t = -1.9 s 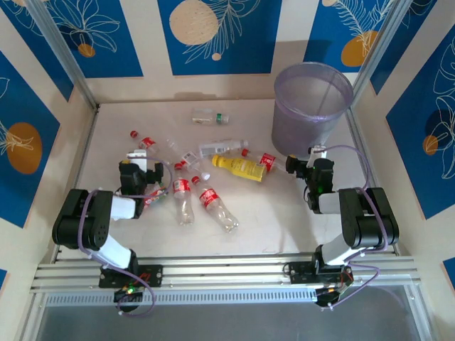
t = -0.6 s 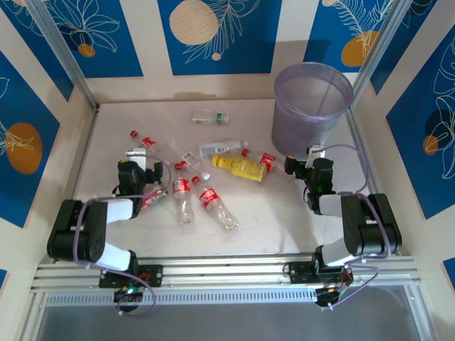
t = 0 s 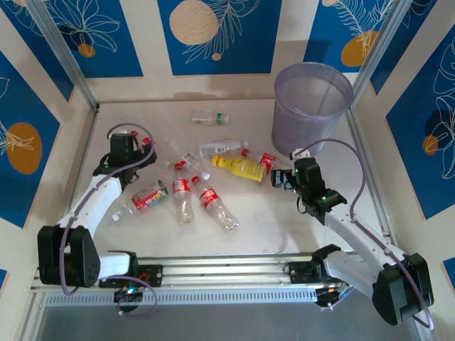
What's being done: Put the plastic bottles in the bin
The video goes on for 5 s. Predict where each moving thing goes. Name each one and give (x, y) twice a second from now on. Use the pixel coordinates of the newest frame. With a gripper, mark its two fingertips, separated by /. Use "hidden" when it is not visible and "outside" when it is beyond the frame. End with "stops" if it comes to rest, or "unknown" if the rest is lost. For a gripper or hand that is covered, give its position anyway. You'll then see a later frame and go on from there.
clear cola bottle with red cap: (151, 149) (151, 149) (151, 149) (152, 148) (152, 148) (174, 149) (201, 150) (206, 148) (207, 146) (219, 130) (240, 103)
robot's left gripper: (123, 161)/(147, 151) (128, 168)/(150, 156) (139, 147)/(156, 135) (144, 152)/(155, 141) (143, 148)/(151, 140) (169, 130)/(176, 124) (202, 146)/(207, 141) (202, 144)/(206, 139) (204, 141)/(207, 136) (203, 141)/(208, 133) (192, 141)/(202, 130)
robot's right gripper: (278, 171)/(304, 169) (265, 170)/(291, 167) (258, 176)/(282, 173) (258, 178)/(281, 174) (255, 179)/(277, 175) (228, 166)/(247, 161) (204, 163)/(217, 161) (206, 159)/(218, 159) (202, 161)/(215, 161) (205, 160)/(214, 161) (215, 153)/(224, 153)

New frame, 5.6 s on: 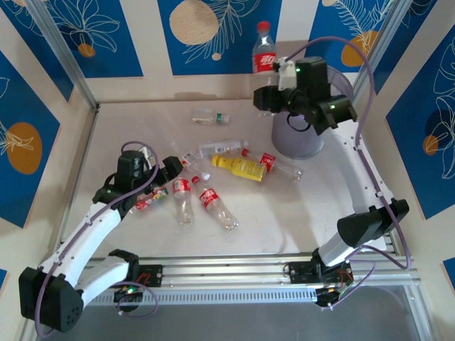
clear cola bottle with red cap: (264, 71) (312, 64) (325, 74) (320, 84) (299, 113) (300, 117) hidden hidden (301, 118) stops
white-capped bottle with colorful label: (142, 200) (142, 200) (142, 200) (142, 200) (142, 200) (141, 200) (139, 198) (136, 194) (142, 185) (162, 164) (186, 154)
robot's left gripper: (161, 176)/(179, 164) (153, 191)/(170, 177) (150, 196)/(166, 181) (146, 200)/(163, 184) (141, 207)/(157, 188) (137, 211)/(150, 189) (132, 209)/(140, 186) (131, 203)/(136, 187) (140, 191)/(146, 177) (167, 165)/(172, 155) (189, 154)/(191, 146)
robot's right gripper: (256, 97)/(267, 95) (312, 75)/(325, 77) (312, 95)/(324, 97) (311, 101)/(324, 104) (307, 99)/(325, 102) (296, 85)/(316, 86) (271, 103)/(290, 100) (262, 133)/(280, 130) (243, 148)/(259, 145) (206, 170)/(218, 167) (194, 171)/(206, 170)

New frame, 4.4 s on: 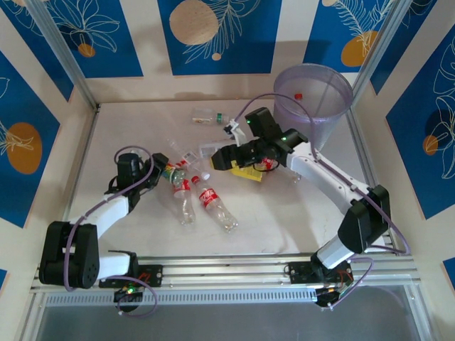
white-capped bottle with colorful label: (157, 166) (181, 156) (196, 150) (199, 147) (205, 143) (240, 113) (289, 79) (314, 74) (314, 88) (311, 95) hidden
robot's left gripper: (161, 170)/(166, 159) (184, 154)/(187, 146) (198, 151)/(200, 143) (200, 149)/(202, 141) (197, 145)/(201, 133) (181, 151)/(193, 141) (175, 162)/(190, 152) (172, 166)/(188, 156) (172, 168)/(187, 157) stops
robot's right gripper: (212, 166)/(225, 163) (195, 172)/(207, 171) (195, 166)/(208, 167) (197, 163)/(207, 165) (203, 158)/(212, 160) (234, 134)/(246, 133) (281, 89)/(297, 87) (304, 92)/(319, 92) (303, 108)/(318, 109) (300, 119)/(317, 120) (298, 115)/(321, 117)

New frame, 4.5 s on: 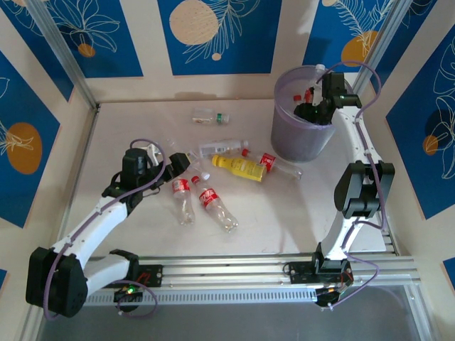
white-capped bottle with colorful label: (311, 95) hidden hidden hidden (314, 121) stops
clear cola bottle with red cap: (183, 195) (183, 195) (183, 195) (183, 195) (183, 195) (182, 195) (181, 191) (186, 177) (198, 156) (207, 154) (215, 154)
robot's left gripper: (172, 170)/(187, 160) (171, 171)/(187, 160) (168, 175)/(185, 165) (165, 181)/(184, 172) (168, 190)/(187, 182) (171, 192)/(187, 186) (173, 193)/(185, 188) (179, 175)/(188, 170) (193, 155)/(198, 149) (204, 154)/(208, 148) (211, 154)/(214, 148)
robot's right gripper: (300, 119)/(317, 120) (298, 115)/(321, 117) (288, 96)/(314, 95) (248, 122)/(272, 113) (236, 163)/(257, 157) (232, 179)/(251, 176) (232, 180)/(250, 178) (223, 183)/(239, 181) (215, 184)/(229, 182) (212, 181)/(225, 180) (211, 177)/(223, 177)

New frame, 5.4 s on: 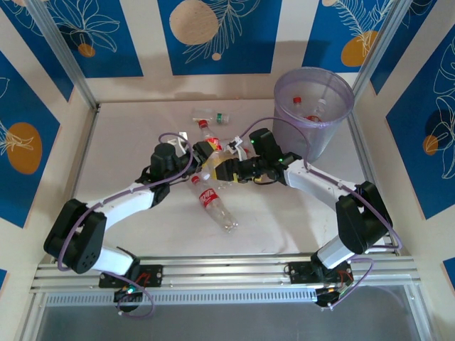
clear cola bottle with red cap: (215, 155) (222, 156) (239, 123) (267, 109) (295, 94) (316, 86) (308, 102) (303, 118) (305, 124) stops
robot's left gripper: (211, 155)/(215, 147) (206, 157)/(216, 144) (183, 160)/(197, 149) (183, 166)/(197, 155) (180, 171)/(196, 160) (180, 174)/(197, 164) (177, 180)/(196, 170) (180, 183)/(200, 173) (191, 195)/(211, 186) (197, 195)/(214, 186) (201, 196)/(214, 188)
robot's right gripper: (214, 176)/(222, 177) (220, 176)/(228, 177) (236, 149)/(246, 147) (279, 106)/(293, 106) (309, 98)/(321, 101) (304, 106)/(316, 108) (294, 113)/(310, 116) (292, 108)/(313, 110) (296, 97)/(319, 98) (276, 111)/(299, 108) (251, 150)/(270, 147)

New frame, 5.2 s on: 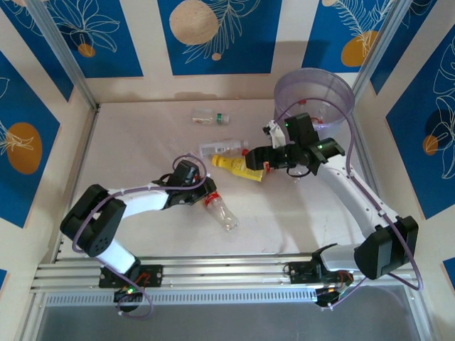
clear cola bottle with red cap: (216, 205) (218, 201) (220, 192) (227, 184) (227, 183) (233, 168) (264, 116) (285, 97) (298, 99) (308, 102) (307, 105)
robot's left gripper: (202, 195)/(213, 188) (203, 191)/(213, 185) (204, 182)/(213, 175) (212, 174)/(220, 168) (211, 173)/(222, 164) (195, 170)/(210, 158) (188, 180)/(206, 168) (187, 182)/(206, 171) (186, 182)/(205, 171) (184, 176)/(204, 167) (182, 175)/(202, 167)
robot's right gripper: (247, 162)/(264, 160) (234, 188)/(250, 187) (223, 198)/(237, 198) (220, 196)/(230, 197) (221, 194)/(229, 195) (228, 180)/(236, 180) (248, 133)/(257, 132) (302, 93)/(313, 94) (307, 107)/(317, 109) (299, 115)/(317, 118) (297, 109)/(322, 113)

